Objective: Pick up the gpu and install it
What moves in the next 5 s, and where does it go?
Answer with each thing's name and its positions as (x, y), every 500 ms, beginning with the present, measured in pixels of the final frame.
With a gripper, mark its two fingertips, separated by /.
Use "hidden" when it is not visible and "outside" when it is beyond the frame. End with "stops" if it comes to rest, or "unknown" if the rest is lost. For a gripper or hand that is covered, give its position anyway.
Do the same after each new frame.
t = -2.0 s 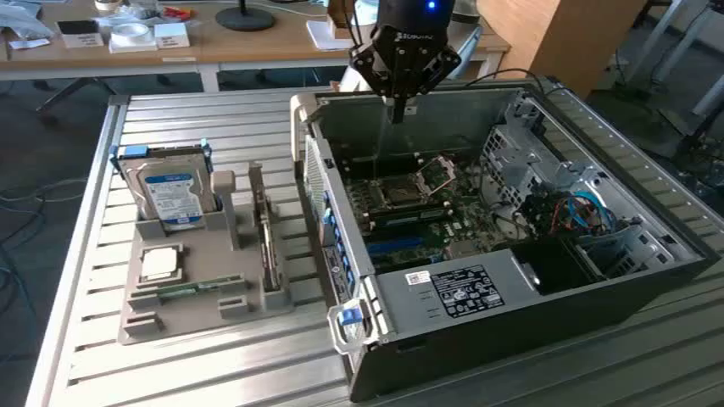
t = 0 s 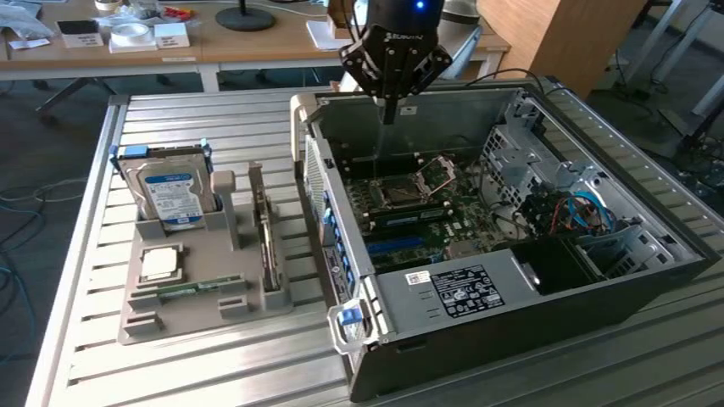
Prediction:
gripper: (387, 121)/(386, 121) (381, 121)/(380, 121) (376, 122)/(376, 122) (372, 122)/(372, 122) (367, 123)/(366, 123) (364, 123)/(364, 123) (359, 124)/(359, 124) (355, 124)/(355, 124) stops

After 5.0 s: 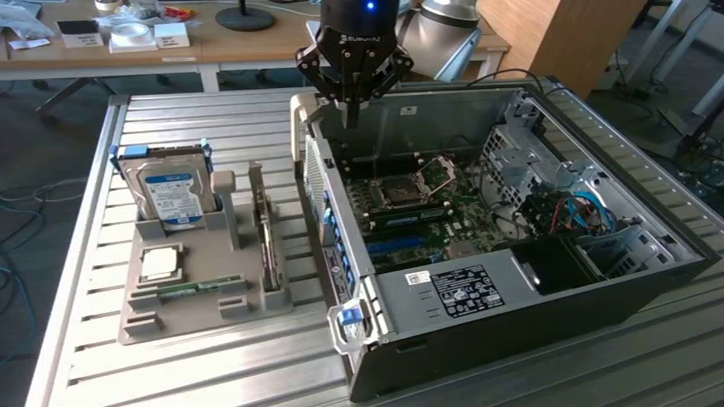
gripper: (350, 125)/(349, 125) (350, 125)/(349, 125) (348, 125)/(347, 125) (341, 126)/(341, 126) (333, 127)/(332, 127) (324, 128)/(324, 128) (318, 129)/(317, 129) (312, 129)/(311, 129) (308, 130)/(307, 130) (307, 130)/(307, 130) (301, 131)/(300, 131)

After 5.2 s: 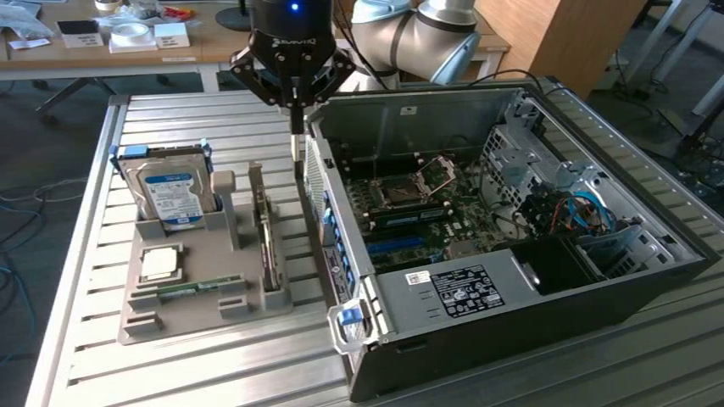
gripper: (298, 131)/(298, 131) (292, 132)/(291, 132) (288, 132)/(288, 132) (288, 132)/(288, 132) (288, 132)/(288, 132) (287, 132)/(286, 132) (282, 133)/(282, 133) (282, 133)/(281, 133) (281, 133)/(280, 133) (278, 133)/(278, 133) (275, 133)/(274, 134)

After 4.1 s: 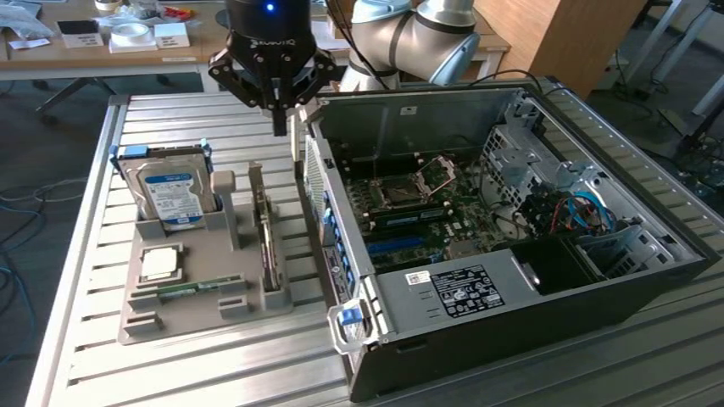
gripper: (280, 133)/(280, 133) (277, 133)/(277, 133) (274, 134)/(274, 134) (270, 134)/(269, 134) (263, 135)/(262, 135) (256, 135)/(256, 135) stops

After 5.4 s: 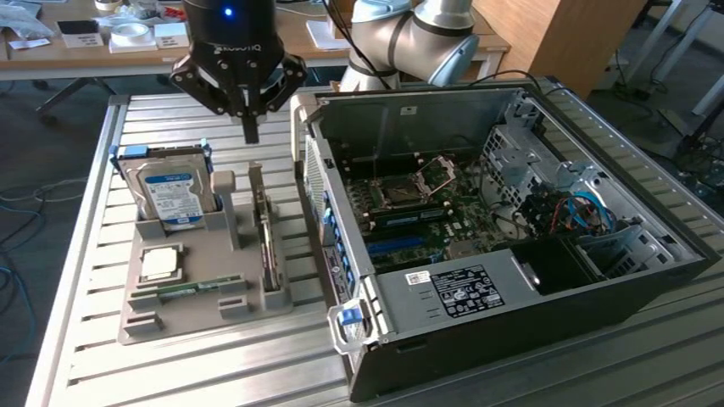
gripper: (252, 140)/(252, 140) (252, 142)/(252, 142) (252, 143)/(251, 144) (251, 144)/(251, 145) (251, 145)/(251, 145) (251, 146)/(251, 146) (252, 151)/(251, 151) stops

